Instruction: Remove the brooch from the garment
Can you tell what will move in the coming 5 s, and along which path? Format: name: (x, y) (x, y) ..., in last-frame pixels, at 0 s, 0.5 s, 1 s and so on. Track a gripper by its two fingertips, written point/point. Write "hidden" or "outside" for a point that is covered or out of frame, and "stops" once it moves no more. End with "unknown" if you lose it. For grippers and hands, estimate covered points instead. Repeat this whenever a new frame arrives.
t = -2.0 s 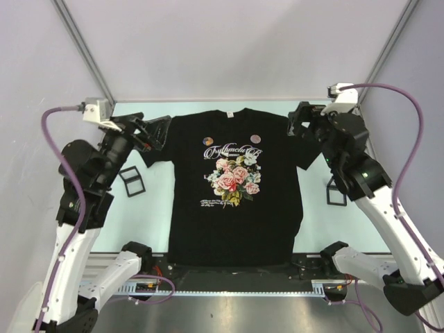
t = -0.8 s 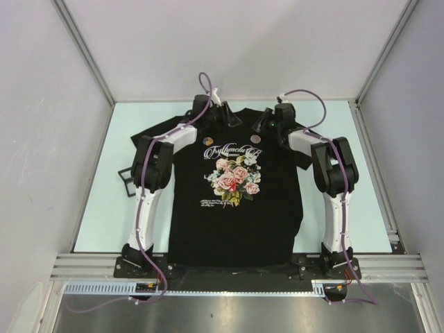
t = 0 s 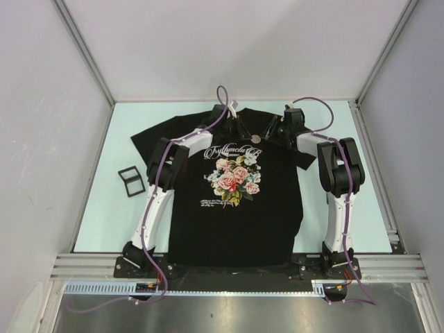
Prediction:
robot's left gripper: (251, 138)/(251, 138) (251, 137)/(251, 137) (251, 138)/(251, 138) (251, 138)/(251, 138) (251, 138)/(251, 138) (245, 138)/(252, 135) (240, 135)/(249, 131) (242, 133)/(250, 129) (243, 136)/(252, 132) (243, 135)/(252, 132) (239, 136)/(248, 132)
robot's right gripper: (261, 136)/(266, 139) (260, 135)/(265, 138) (260, 135)/(264, 138) (259, 138)/(263, 141) (257, 139)/(259, 141) (256, 138)/(256, 138) (253, 139)/(253, 139) (248, 140)/(253, 140) (247, 143)/(252, 143) (252, 139)/(252, 139) (248, 139)/(255, 138)

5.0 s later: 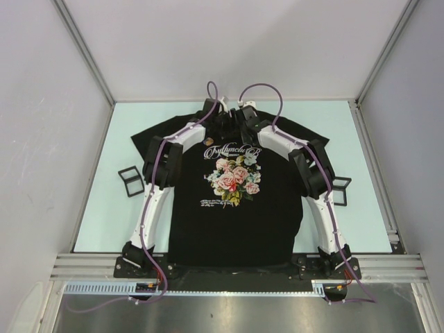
robot's left gripper: (239, 136)/(248, 132) (240, 136)/(249, 133) (244, 133)/(257, 131) (245, 135)/(257, 135) (249, 136)/(254, 136) (250, 136)/(255, 136) (247, 137)/(256, 137) (247, 135)/(258, 135) (249, 138)/(256, 138) (252, 137)/(252, 137) (253, 138)/(253, 138)
robot's right gripper: (248, 139)/(255, 138) (245, 140)/(259, 139) (264, 124)/(280, 126) (265, 126)/(281, 129) (263, 127)/(276, 130) (261, 131)/(271, 134) (261, 131)/(271, 133) (260, 130)/(270, 132) (260, 130)/(270, 132) (260, 131)/(270, 133) (261, 141)/(265, 142)

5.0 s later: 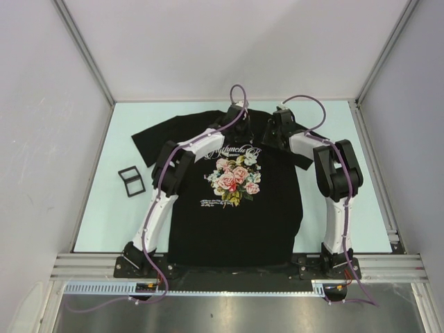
robot's right gripper: (261, 141)/(265, 142) (257, 143)/(260, 144) (257, 142)/(260, 143) (257, 142)/(260, 143) (257, 142)/(260, 143) (257, 142)/(260, 143) (256, 142)/(259, 143) (253, 141)/(256, 142) (254, 141)/(257, 142) (256, 136)/(257, 136) (253, 139)/(253, 139)

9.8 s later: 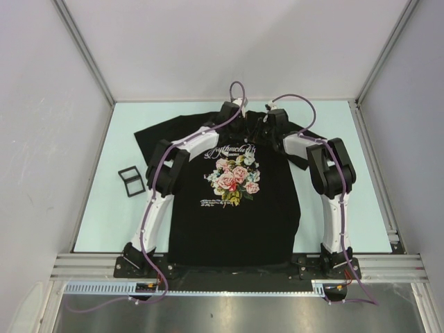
round pink brooch with white back: (246, 139) (245, 131) (244, 123) (242, 124) (238, 130) (237, 130) (237, 128) (238, 128) (240, 126) stops
robot's left gripper: (249, 135)/(249, 135) (248, 137)/(248, 137) (241, 120)/(241, 120) (242, 125)/(242, 125) (237, 126)/(237, 126) (235, 124)/(235, 124) (236, 123)/(236, 123) (237, 124)/(237, 124) (238, 124)/(238, 124) (241, 122)/(241, 122) (241, 121)/(241, 121)
robot's right gripper: (249, 139)/(249, 139) (261, 134)/(263, 135) (255, 131)/(262, 133) (252, 133)/(259, 135) (242, 125)/(250, 125) (239, 128)/(248, 128) (238, 129)/(244, 129) (238, 130)/(243, 130) (240, 129)/(242, 129) (242, 127)/(244, 127) (243, 126)/(243, 126)

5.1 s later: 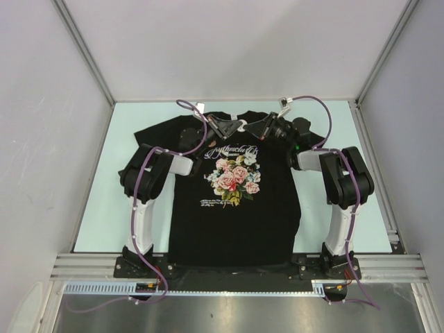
round pink brooch with white back: (241, 126) (248, 129) (249, 134) (248, 135) (248, 135) (244, 133) (244, 127) stops
robot's left gripper: (241, 122)/(242, 122) (246, 127)/(247, 128) (239, 123)/(241, 124) (244, 129)/(246, 130) (246, 134)/(246, 134) (243, 132)/(243, 132) (241, 125)/(241, 125) stops
robot's right gripper: (244, 126)/(244, 126) (252, 129)/(252, 129) (251, 134)/(252, 134) (250, 135)/(250, 135) (250, 135)/(250, 135) (245, 135)/(247, 134) (244, 132)/(245, 131) (244, 129)/(245, 129) stops

